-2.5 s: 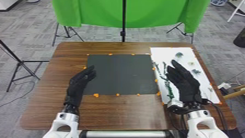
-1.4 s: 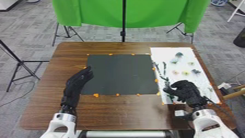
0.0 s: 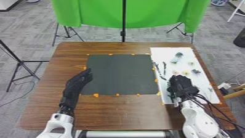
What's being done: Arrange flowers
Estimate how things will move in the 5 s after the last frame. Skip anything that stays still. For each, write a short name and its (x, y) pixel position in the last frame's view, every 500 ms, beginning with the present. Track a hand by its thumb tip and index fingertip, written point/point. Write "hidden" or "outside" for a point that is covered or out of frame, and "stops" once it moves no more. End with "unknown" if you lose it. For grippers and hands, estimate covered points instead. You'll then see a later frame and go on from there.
green leafy sprig: (170, 91) (152, 85) (129, 82) (100, 82) (100, 82) stops
left robot hand: (92, 77)/(90, 69) (78, 75)/(75, 67) (69, 74)/(66, 65) (68, 72)/(65, 64) (74, 70)/(72, 61) (76, 71)/(73, 62) (76, 71)/(73, 63) (77, 71)/(74, 63) (77, 72)/(74, 63) (78, 73)/(75, 64) (79, 74)/(76, 65)
right robot hand: (168, 90)/(170, 85) (151, 78)/(152, 74) (129, 73)/(130, 69) (100, 77)/(100, 73) (101, 80)/(102, 77) (98, 82)/(104, 77) (95, 87)/(101, 80) (91, 92)/(99, 84) (96, 95)/(104, 87) (134, 94)/(141, 86) (171, 93)/(177, 86)

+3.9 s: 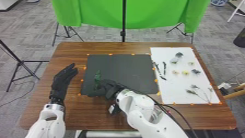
branched stem with buds: (201, 93) (201, 93) (202, 93) (203, 93) (169, 78) (136, 78) (120, 82) (118, 83) stops
left robot hand: (77, 72)/(74, 63) (78, 73)/(75, 64) (79, 73)/(76, 65) (79, 74)/(76, 66) (80, 74)/(77, 65) (81, 74)/(78, 65) (82, 74)/(80, 65) (84, 74)/(81, 65) stops
right robot hand: (88, 95)/(97, 87) (126, 94)/(133, 87) (164, 93)/(170, 86) (202, 92)/(207, 86) (169, 78)/(174, 74) (136, 76)/(140, 73) (117, 80)/(120, 77) (111, 78)/(118, 75) (114, 76)/(123, 71) (126, 82)/(132, 77) (129, 81)/(135, 76)

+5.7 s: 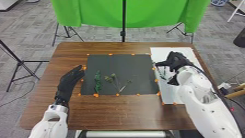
dark forked sprig: (160, 71) (160, 71) hidden (160, 73) (158, 73) (157, 74) (157, 75) (156, 73) (155, 70) (154, 70) (152, 71)
right robot hand: (155, 64)/(167, 60) (156, 67)/(165, 63) (155, 70)/(159, 66) (155, 68)/(159, 65) (155, 61)/(159, 58) (154, 64)/(161, 61) (154, 66)/(163, 64) (153, 66)/(160, 64) (152, 66)/(156, 63) (151, 65)/(154, 61) (151, 64)/(155, 61)

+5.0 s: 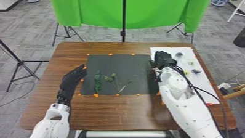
dark forked sprig: (152, 71) (146, 76) (142, 83) (140, 84) (137, 85) (136, 86) (137, 86) (136, 85) (138, 84) stops
right robot hand: (151, 64)/(155, 61) (145, 70)/(147, 66) (139, 80)/(141, 75) (139, 81)/(141, 77) (136, 79)/(140, 74) (135, 80)/(140, 75) (135, 82)/(139, 76) (135, 82)/(137, 77) (136, 82)/(137, 77) (137, 82)/(137, 77) (134, 81)/(137, 77)

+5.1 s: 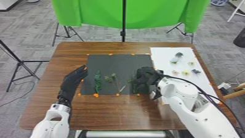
pink daisy: (175, 72) (175, 72) (175, 72) (175, 72) (175, 72) hidden hidden hidden hidden (95, 67) hidden
left robot hand: (88, 74)/(85, 65) (88, 74)/(85, 65) (88, 74)/(85, 65) (88, 74)/(85, 65) (88, 74)/(86, 65) (89, 74)/(86, 65) (89, 74)/(86, 65) (81, 74)/(78, 66) (73, 75)/(70, 66) (64, 75)/(59, 67) (65, 74)/(61, 65)
right robot hand: (133, 81)/(137, 76) (137, 83)/(138, 78) (137, 83)/(139, 78) (135, 80)/(140, 75) (137, 71)/(144, 68) (155, 65)/(161, 60) (172, 72)/(176, 65) (168, 66)/(171, 61) (163, 60)/(166, 58) (107, 67)/(105, 63) (86, 76)/(82, 72)

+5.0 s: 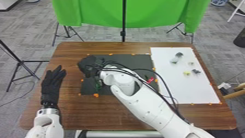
pink daisy: hidden (84, 78) (85, 81) (85, 81) hidden hidden hidden (91, 81) stops
left robot hand: (65, 74)/(61, 65) (69, 72)/(64, 63) (67, 72)/(62, 63) (60, 76)/(54, 68) (62, 76)/(55, 68) (62, 76)/(56, 68) (64, 76)/(58, 68) (65, 76)/(60, 68) (68, 76)/(62, 68) (69, 76)/(64, 68) (70, 76)/(64, 68)
right robot hand: (86, 76)/(82, 72) (85, 78)/(82, 74) (90, 77)/(87, 70) (89, 80)/(84, 75) (85, 82)/(81, 79) (88, 82)/(84, 79) (106, 70)/(106, 64) (127, 53)/(132, 44) (174, 66)/(179, 58) (182, 75)/(187, 69) (183, 74)/(185, 70)

